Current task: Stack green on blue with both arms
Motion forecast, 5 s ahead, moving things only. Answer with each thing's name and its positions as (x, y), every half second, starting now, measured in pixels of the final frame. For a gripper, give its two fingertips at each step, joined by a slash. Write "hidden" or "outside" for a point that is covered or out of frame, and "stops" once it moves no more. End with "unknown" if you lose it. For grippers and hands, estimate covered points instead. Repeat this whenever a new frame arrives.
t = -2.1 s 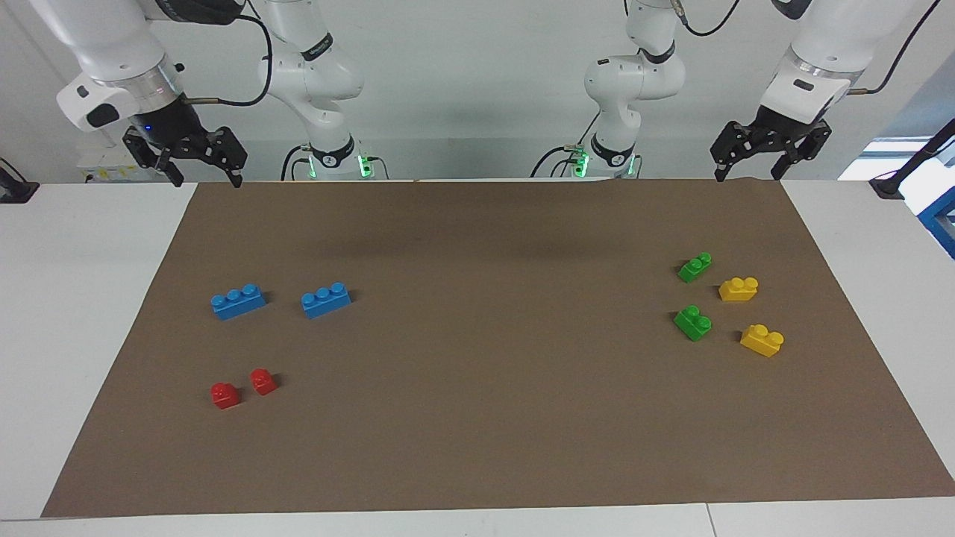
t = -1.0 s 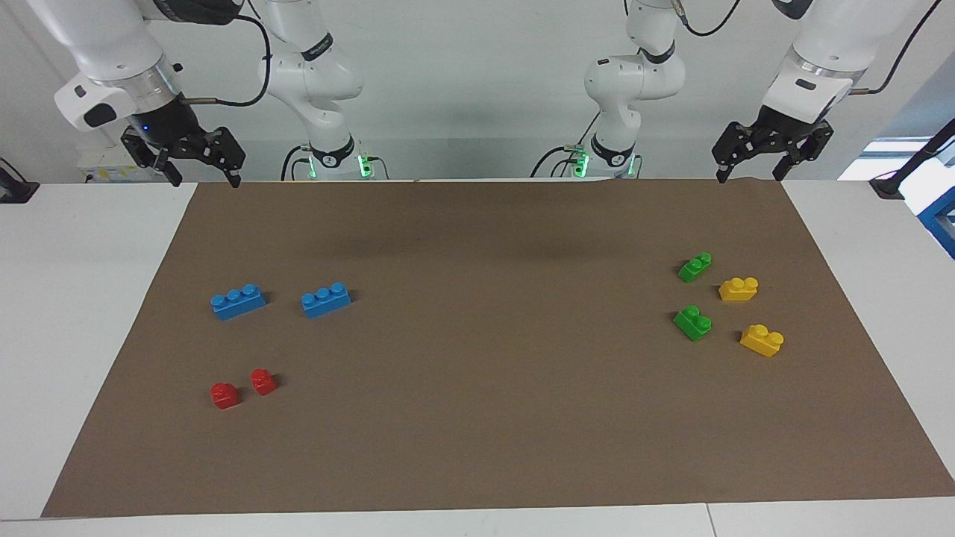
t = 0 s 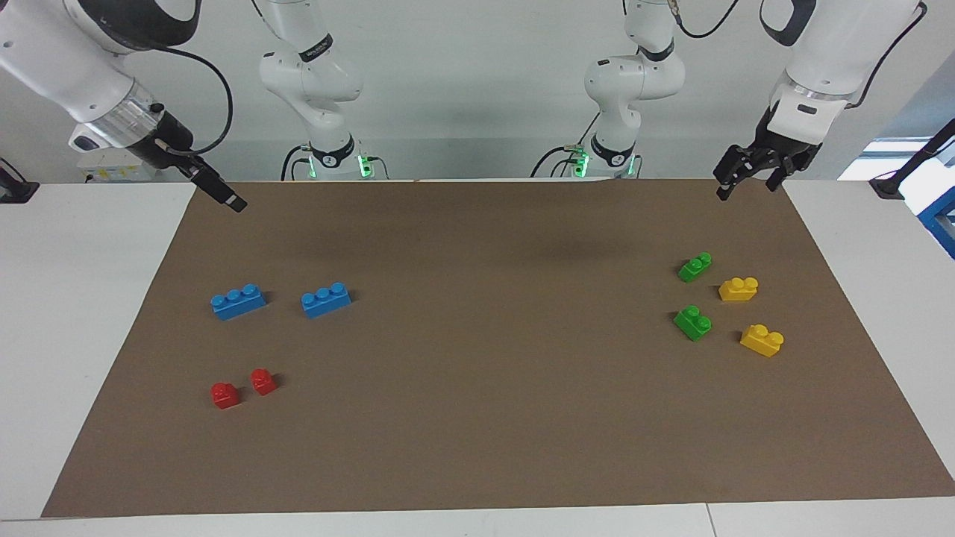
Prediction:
robot's left gripper: (730, 203)/(773, 193) (727, 228)/(764, 214) (718, 264)/(749, 246) (710, 291)/(739, 272) (705, 311)/(731, 290) (699, 327)/(722, 305) (687, 333)/(709, 311) (682, 333)/(702, 313) (685, 333)/(702, 315) (688, 333)/(703, 317) (692, 332)/(700, 324)
robot's right gripper: (231, 195)/(247, 219) (255, 224)/(265, 257) (264, 239)/(273, 273) (270, 257)/(277, 292) (288, 266)/(296, 301) (297, 273)/(303, 306) (307, 280)/(313, 313) (314, 285)/(320, 317) (308, 289)/(314, 315) (313, 295)/(316, 306) (318, 295)/(321, 306)

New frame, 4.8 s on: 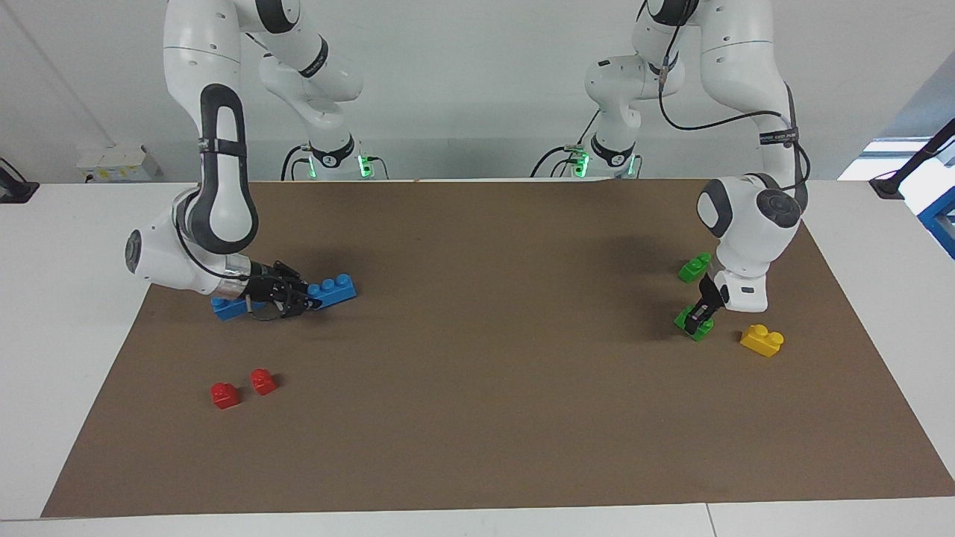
blue brick: (331, 292) (359, 292) (420, 297) (482, 295) (493, 286) (486, 289) (477, 293) stops
green brick: (694, 322) (697, 324) (697, 317) (689, 300) (660, 280) (604, 260) (545, 241) (511, 234) (486, 235) (477, 250) (474, 260)
robot's left gripper: (692, 332)/(700, 324) (693, 333)/(701, 325) (701, 331)/(705, 321) (693, 312)/(692, 300) (667, 293)/(664, 280) (608, 273)/(604, 260) (549, 253)/(544, 241) (508, 240)/(503, 229) (488, 247)/(484, 237) (479, 260)/(475, 250) (476, 275)/(472, 265)
robot's right gripper: (317, 294)/(321, 305) (340, 294)/(343, 306) (409, 294)/(410, 308) (470, 292)/(470, 305) (481, 284)/(483, 296) (464, 291)/(466, 302) stops

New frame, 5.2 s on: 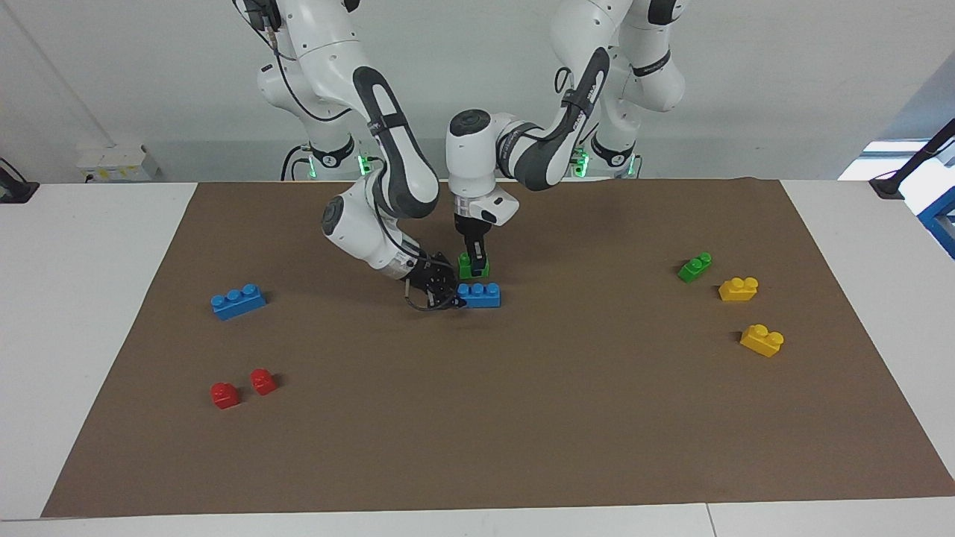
green brick: (473, 265) (483, 267) (491, 278) (489, 282) stops
robot's left gripper: (476, 275)/(473, 265) (485, 278)/(483, 267) (494, 289)/(491, 278) (490, 291)/(487, 280) (488, 294)/(486, 283) (488, 295)/(486, 284) (488, 297)/(487, 285) (492, 307)/(487, 277) (505, 287)/(500, 256) (562, 296)/(560, 262) (625, 313)/(634, 279)
robot's right gripper: (464, 292)/(465, 304) (464, 292)/(465, 304) (464, 292)/(465, 304) (464, 292)/(465, 304) (465, 292)/(465, 304) (465, 292)/(465, 304) (465, 292)/(465, 304) (465, 292)/(465, 304) (462, 287)/(462, 311) (460, 282)/(460, 314) (436, 288)/(434, 321)

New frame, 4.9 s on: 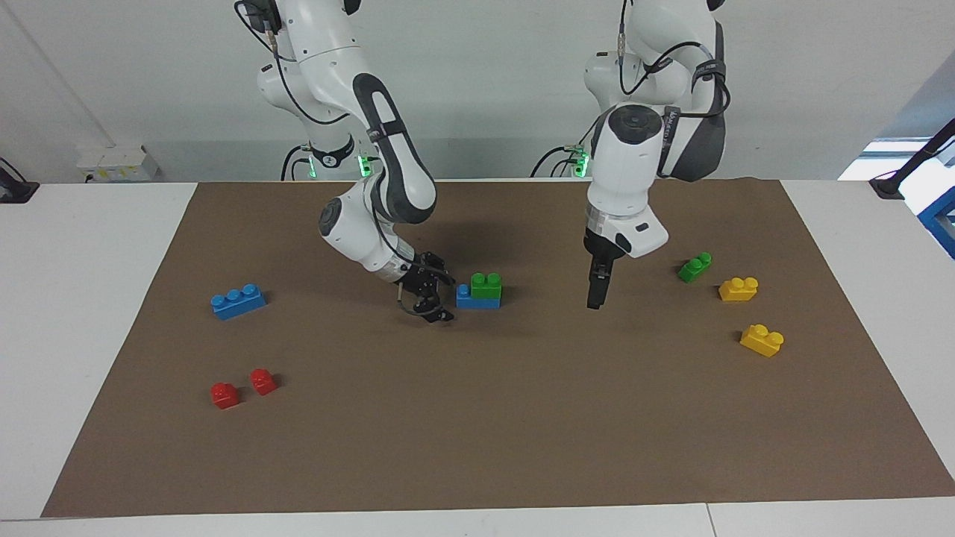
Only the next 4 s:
robot's left gripper: (610, 310)/(617, 276) (675, 313)/(696, 285) (731, 290)/(766, 274) (745, 230)/(792, 221) (728, 196)/(776, 190) (721, 194)/(769, 188) stops
robot's right gripper: (446, 287)/(444, 320) (369, 274)/(371, 309) (287, 237)/(298, 268) (247, 203)/(276, 222) (196, 177)/(247, 178) (179, 176)/(233, 175) (185, 193)/(239, 192) stops

